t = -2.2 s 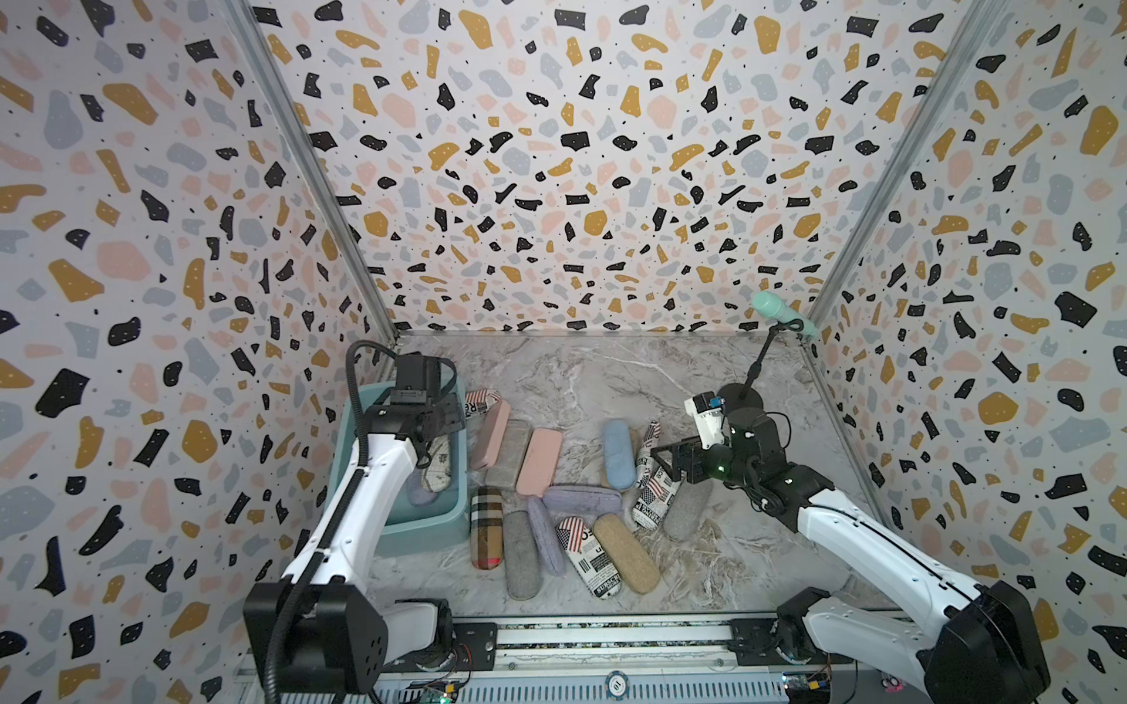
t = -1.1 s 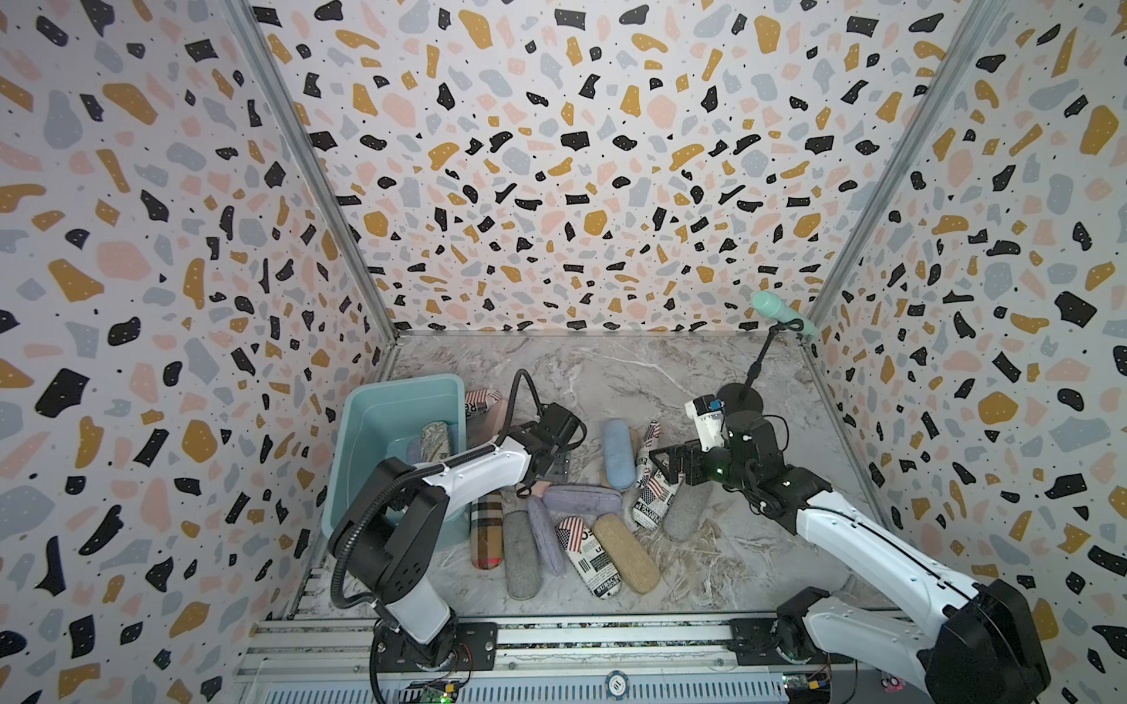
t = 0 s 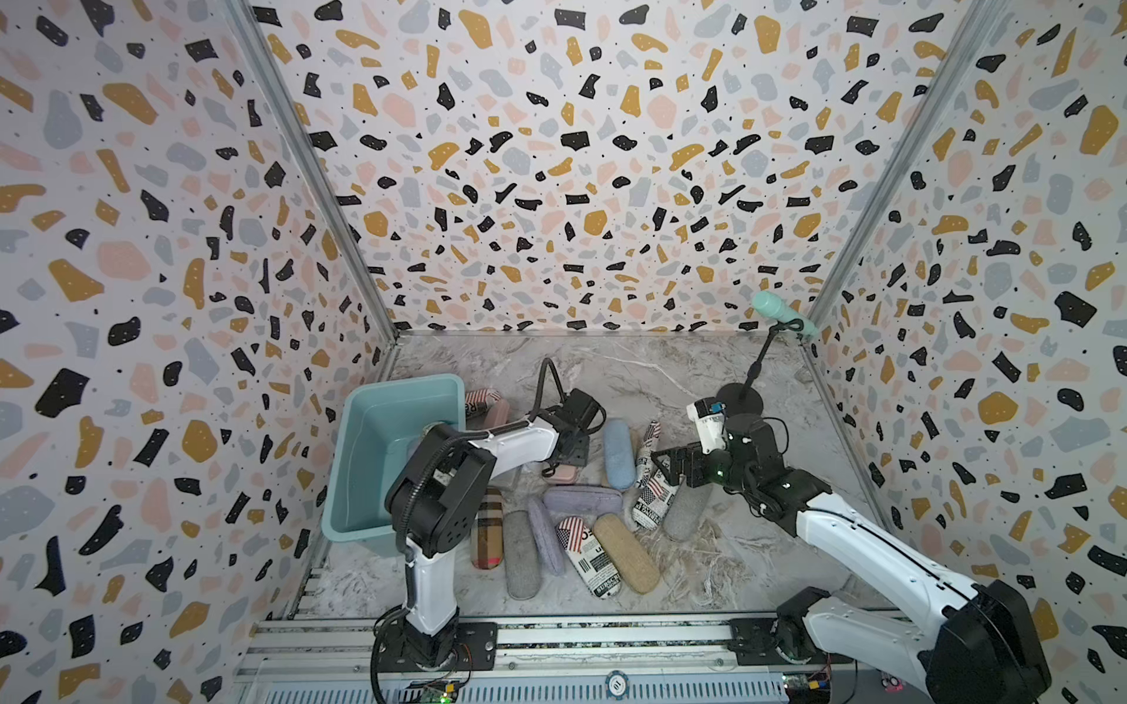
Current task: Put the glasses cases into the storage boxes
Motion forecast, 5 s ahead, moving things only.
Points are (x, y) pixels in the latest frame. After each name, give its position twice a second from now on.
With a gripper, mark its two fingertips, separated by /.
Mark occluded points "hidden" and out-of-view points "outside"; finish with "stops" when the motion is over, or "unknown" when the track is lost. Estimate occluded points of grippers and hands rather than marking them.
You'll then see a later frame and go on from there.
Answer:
pink glasses case: (569, 454) (570, 451) (559, 438) (506, 413) (433, 462) (425, 466) (397, 471) stops
gray fabric glasses case: (687, 507) (687, 507) (687, 507) (687, 507) (687, 507) (687, 507) (687, 507) (687, 507) (688, 505) (693, 495) (700, 474)
robot's left gripper: (549, 451)/(578, 454) (549, 446)/(581, 452) (548, 435)/(578, 440) (456, 383)/(494, 379) (404, 462)/(439, 451) (413, 456)/(450, 446) (404, 399)/(444, 386) (552, 355)/(585, 354) (561, 369)/(594, 369) stops
robot's right gripper: (651, 456)/(684, 448) (654, 454)/(687, 446) (655, 454)/(687, 446) (652, 454)/(684, 446) (647, 456)/(677, 447) (649, 455)/(678, 446) (652, 455)/(680, 447) (667, 456)/(686, 455) (678, 487)/(707, 492) (699, 475)/(716, 480) (695, 445)/(725, 453)

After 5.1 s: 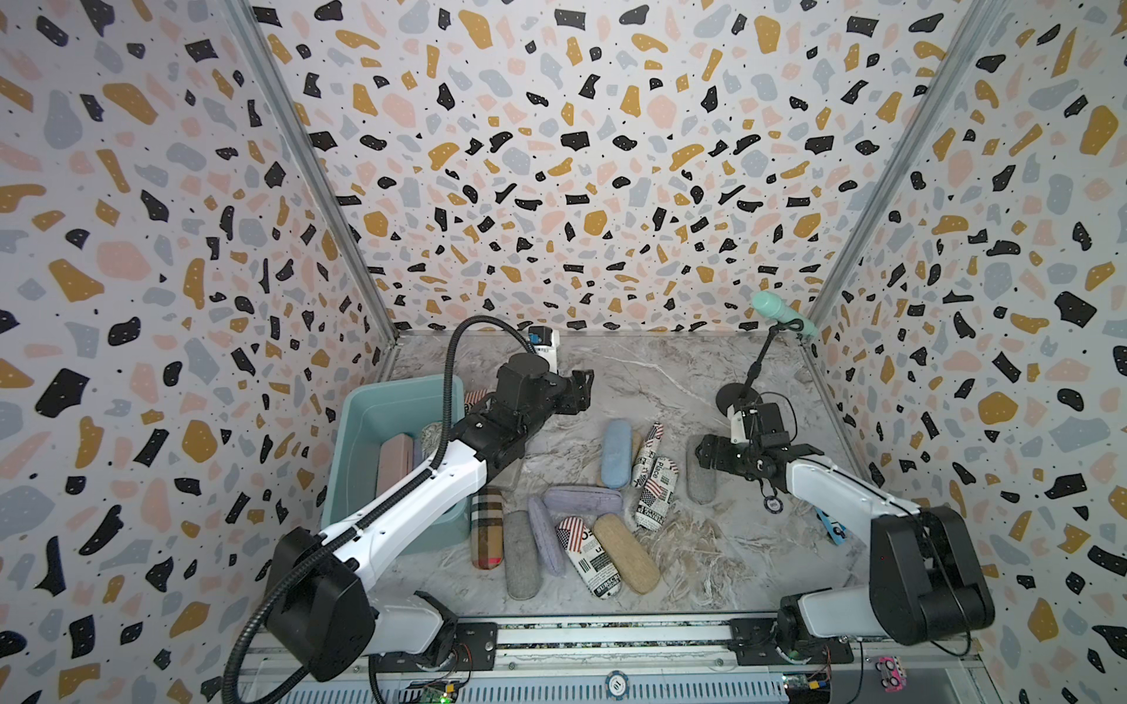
gray fabric glasses case: (701, 470) (699, 468) (699, 466) (697, 454) (685, 436) (660, 422) (636, 408) (612, 396) (587, 392) (563, 377) hidden
robot's left gripper: (559, 373)/(592, 374) (559, 373)/(593, 374) (559, 373)/(594, 374) (559, 374)/(600, 375) (576, 382)/(614, 384) (597, 389)/(626, 388) (610, 389)/(624, 387) (609, 386)/(620, 384) (574, 373)/(585, 369) (504, 344)/(520, 340) (405, 394)/(424, 388)
robot's right gripper: (695, 449)/(728, 457) (684, 486)/(720, 490) (688, 482)/(718, 486) (687, 473)/(711, 475) (672, 459)/(696, 458) (616, 436)/(640, 429) (607, 430)/(631, 423) (601, 427)/(631, 418) (622, 428)/(654, 419) (656, 415)/(688, 411) (665, 416)/(694, 412)

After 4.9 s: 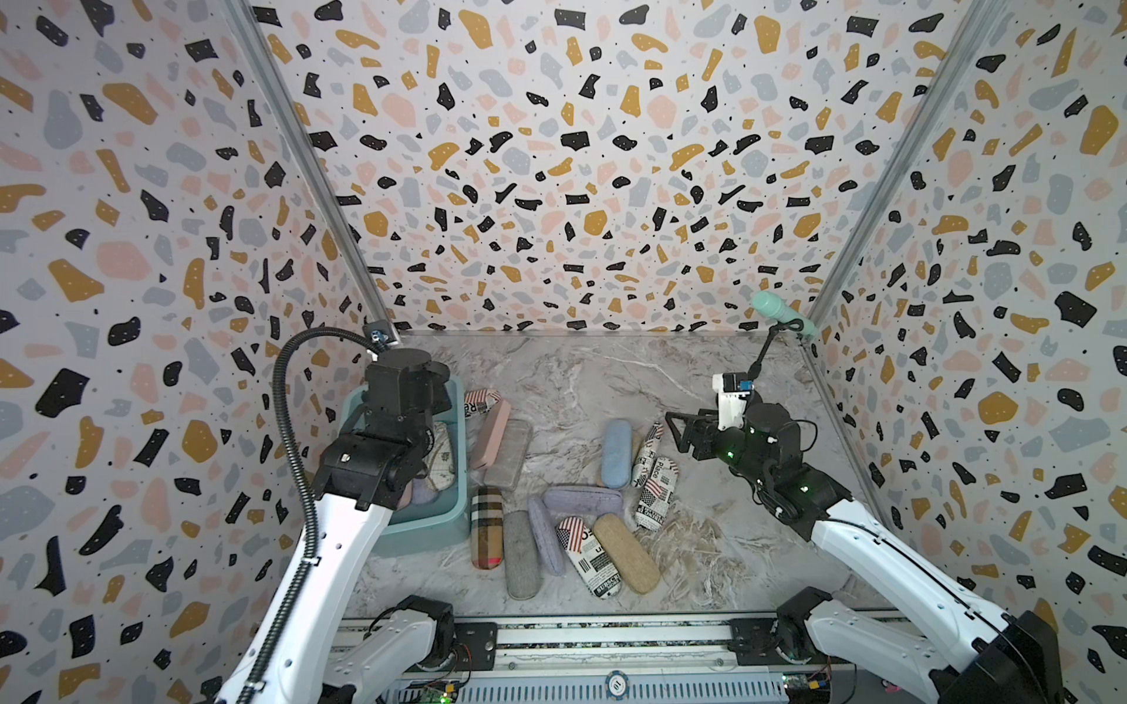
newspaper-print glasses case: (655, 493) (655, 493) (655, 493) (655, 493) (655, 493) (662, 490) (676, 483) (675, 478) (669, 452) (646, 414) (622, 400)
robot's left gripper: (400, 377)/(420, 370) (437, 422)/(453, 419) (423, 400)/(462, 392) (436, 342)/(468, 330) (547, 338)/(570, 332) (552, 356)/(576, 352) (552, 354)/(576, 350) (553, 352)/(577, 349) (562, 356)/(586, 352) (587, 371)/(614, 367) (604, 383)/(624, 381)
robot's right gripper: (666, 416)/(696, 413) (670, 427)/(698, 423) (676, 429)/(703, 426) (678, 435)/(704, 435) (650, 481)/(683, 482) (644, 501)/(676, 503) (659, 493)/(693, 493) (660, 498)/(686, 495) (666, 478)/(691, 476) (626, 427)/(651, 421) (604, 423)/(630, 415)

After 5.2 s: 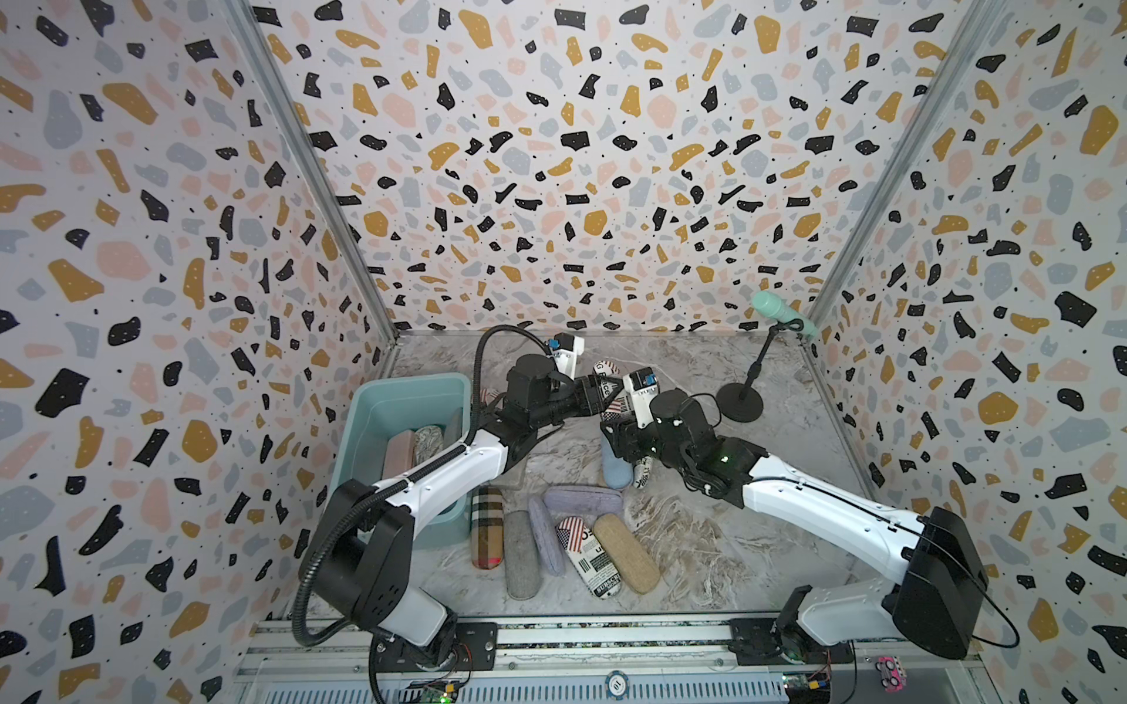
newspaper-print glasses case: (613, 394) (611, 394) (560, 383) hidden hidden (440, 454) (441, 452) (442, 451) hidden hidden hidden
robot's left gripper: (609, 386)/(623, 384) (612, 386)/(622, 384) (559, 363)/(571, 360) (408, 375)/(426, 369) (420, 412)/(439, 409) (419, 417)/(447, 413) (446, 342)/(473, 334) (494, 324)/(518, 313) (517, 344)/(539, 334) stops
robot's right gripper: (601, 423)/(626, 415) (596, 422)/(628, 411) (634, 433)/(668, 422) (650, 436)/(681, 431) (652, 439)/(681, 434) (661, 445)/(691, 441) (663, 447)/(692, 445) (653, 458)/(684, 461) (642, 458)/(667, 463) (642, 455)/(661, 459) (643, 454)/(660, 455)

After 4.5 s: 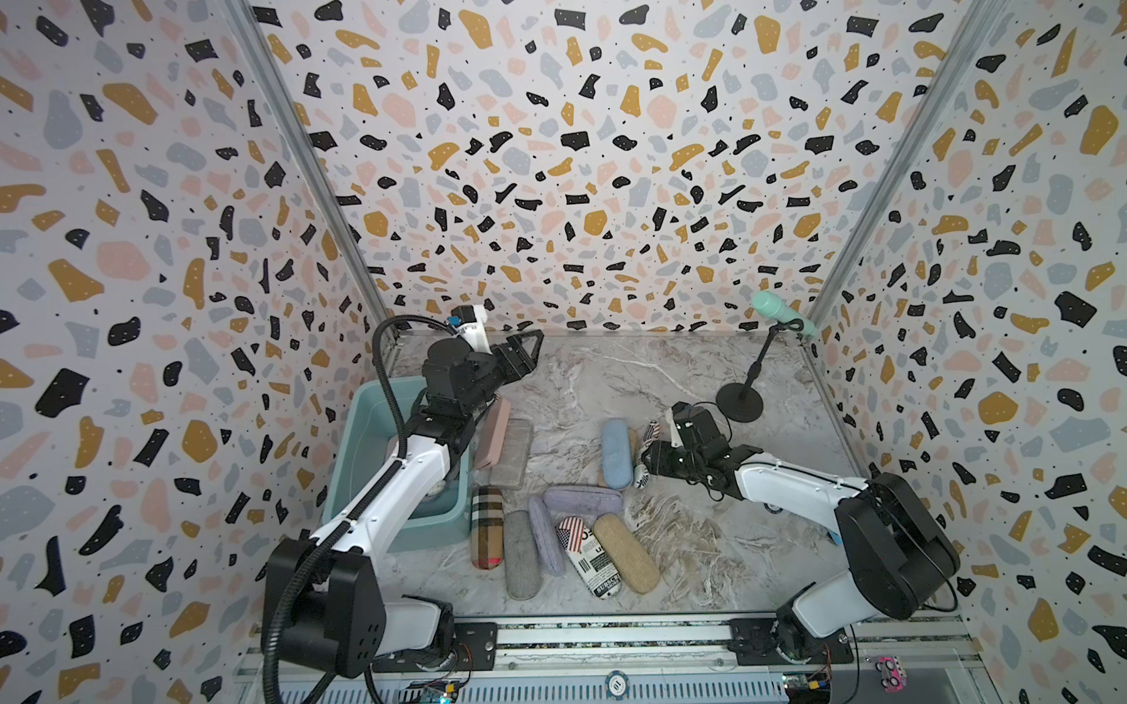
newspaper-print glasses case: (646, 452) (648, 452) (646, 454) (649, 439) (643, 421) (605, 391) (590, 387) (589, 387) (512, 376) hidden (409, 454)
robot's left gripper: (519, 344)/(542, 335) (520, 345)/(543, 336) (520, 345)/(543, 336) (520, 345)/(543, 336) (536, 352)/(562, 343) (576, 379)/(607, 373) (591, 385)/(610, 380) (588, 383)/(606, 378) (516, 357)/(540, 350) (376, 388)/(408, 376) (389, 419)/(425, 410)
robot's right gripper: (642, 454)/(660, 458) (643, 454)/(660, 455) (635, 463)/(656, 463) (640, 465)/(654, 464) (643, 446)/(657, 444) (604, 416)/(619, 411) (592, 416)/(607, 411) (582, 417)/(609, 406) (641, 429)/(670, 421) (665, 426)/(690, 424) (669, 434)/(693, 431)

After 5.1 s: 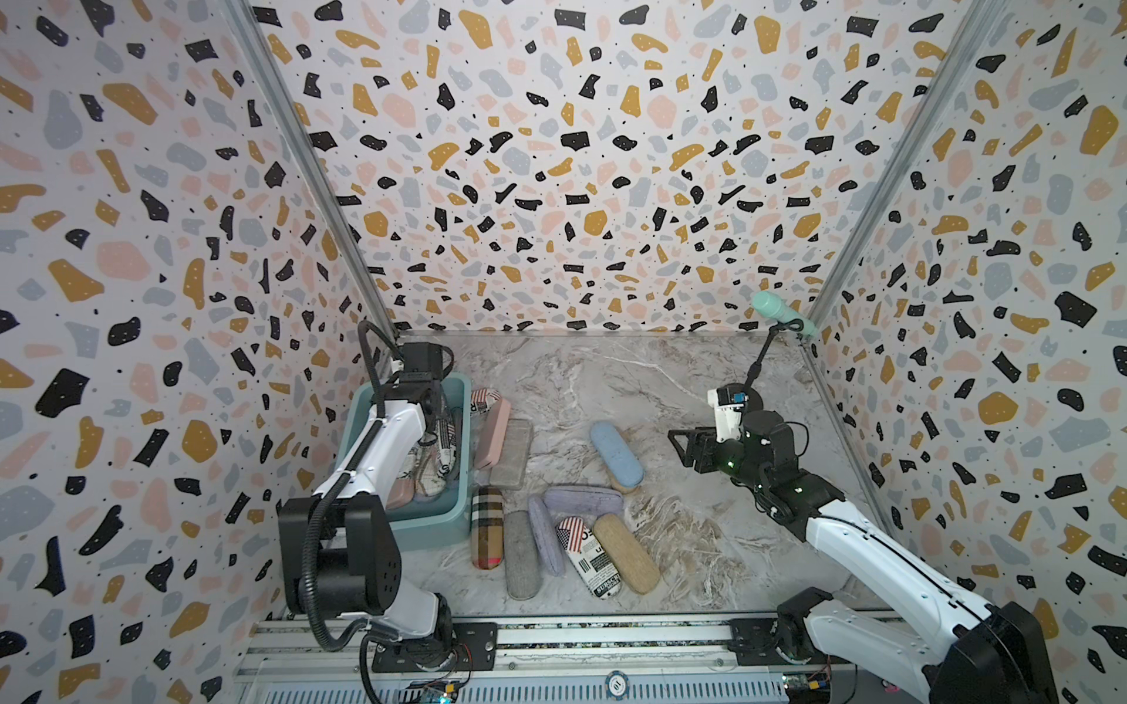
gray rectangular glasses case: (511, 452) (511, 452) (511, 452) (515, 454) (533, 456) (567, 456) (578, 451) (549, 444) (563, 436) stops
robot's left gripper: (388, 415)/(428, 406) (447, 336)/(486, 326) (529, 384)/(562, 382) (500, 443)/(535, 441) (503, 465)/(540, 463) (540, 458)/(575, 462) (542, 445)/(585, 452) (514, 447)/(554, 443) (533, 438)/(569, 437) (538, 440)/(571, 439) (543, 434)/(575, 435)
robot's right gripper: (669, 434)/(692, 431) (664, 441)/(687, 438) (641, 464)/(666, 457) (652, 441)/(682, 438) (659, 447)/(692, 445) (658, 445)/(689, 443) (658, 444)/(689, 443) (653, 448)/(684, 444) (653, 446)/(685, 442) (650, 453)/(680, 448) (662, 450)/(694, 448)

